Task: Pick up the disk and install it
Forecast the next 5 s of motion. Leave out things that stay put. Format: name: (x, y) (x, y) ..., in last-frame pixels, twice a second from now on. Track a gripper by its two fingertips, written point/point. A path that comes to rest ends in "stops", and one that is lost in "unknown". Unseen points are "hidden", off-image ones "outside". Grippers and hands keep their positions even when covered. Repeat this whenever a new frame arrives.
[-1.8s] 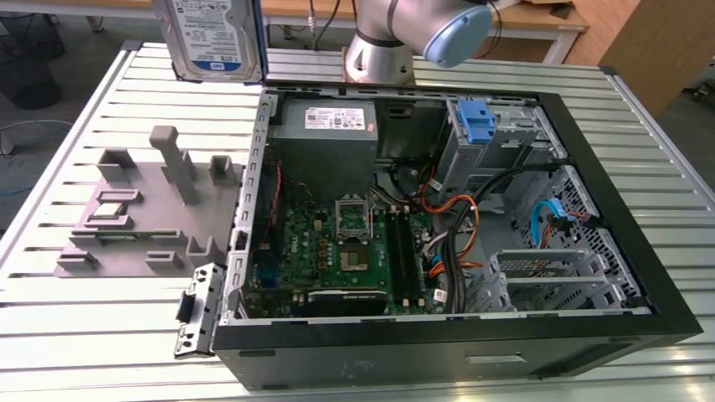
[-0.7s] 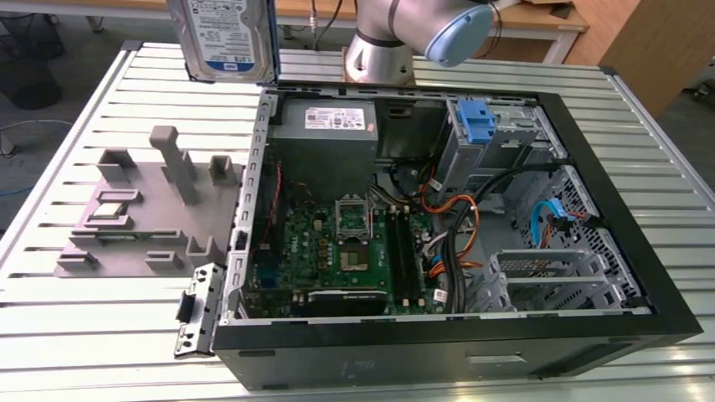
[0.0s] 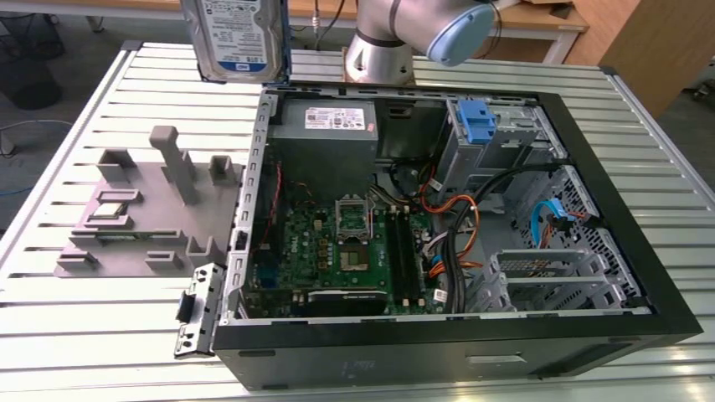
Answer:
hard disk in blue caddy: (237, 20) (244, 20) (252, 21) (259, 21) (267, 21) (274, 21) (281, 21) (288, 22) (295, 22) (304, 22) (313, 22)

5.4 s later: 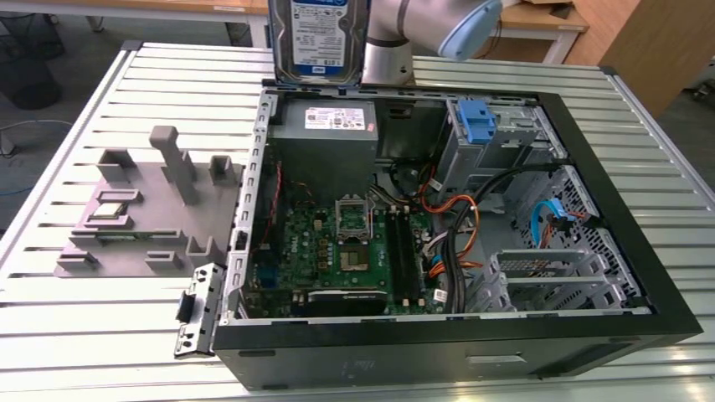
hard disk in blue caddy: (320, 22) (326, 23) (335, 23) (343, 23) (349, 23) (356, 24) (362, 24) (370, 25) (375, 25) (384, 25) (391, 25)

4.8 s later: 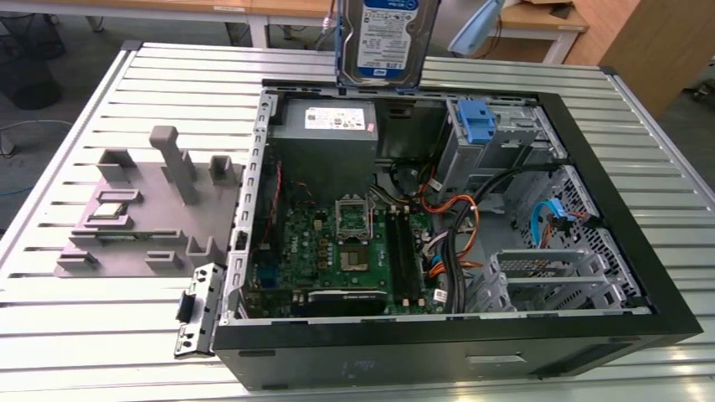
hard disk in blue caddy: (389, 25) (394, 25) (400, 26) (407, 26) (414, 26) (420, 26) (426, 26) (432, 27) (438, 27) (443, 27) (449, 27)

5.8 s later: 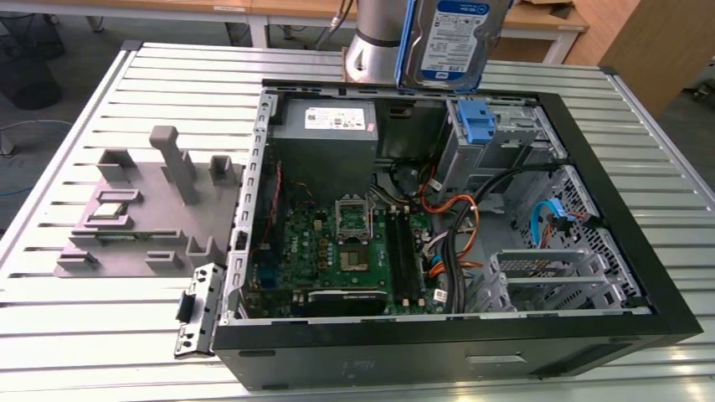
hard disk in blue caddy: (457, 28) (461, 28) (468, 28) (474, 28) (480, 28) (485, 29) (491, 29) (497, 29) (499, 29) (494, 29) (486, 29)

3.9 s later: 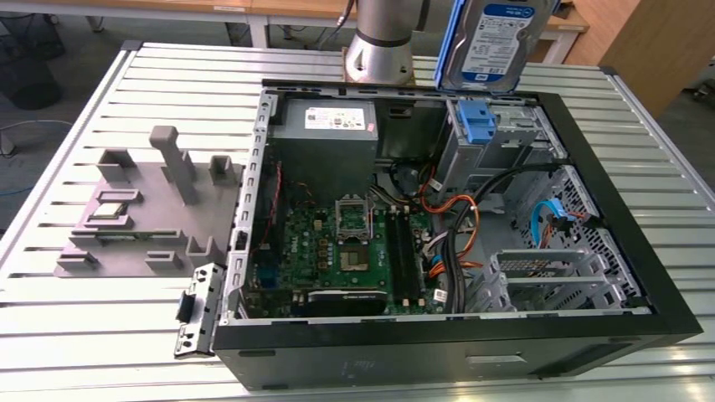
hard disk in blue caddy: (500, 29) (495, 29) (488, 29) (478, 30) (469, 31) (460, 31) (459, 35) (458, 39) (457, 43) (456, 49) (458, 55)
gripper: outside outside outside outside outside outside outside outside/(460, 2) outside/(461, 8) (458, 2)/(463, 16) (461, 9)/(466, 23)

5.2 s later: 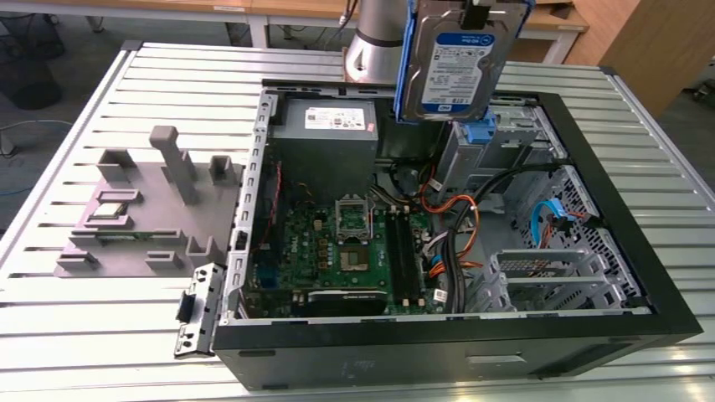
hard disk in blue caddy: (458, 58) (460, 62) (461, 66) (463, 69) (464, 73) (466, 76) (467, 79) (468, 81) stops
gripper: (462, 12)/(467, 26) (464, 18)/(469, 33) (466, 23)/(472, 38) (466, 24)/(472, 39) (466, 24)/(472, 39) (467, 26)/(473, 42) (469, 30)/(475, 45) (470, 32)/(476, 48) stops

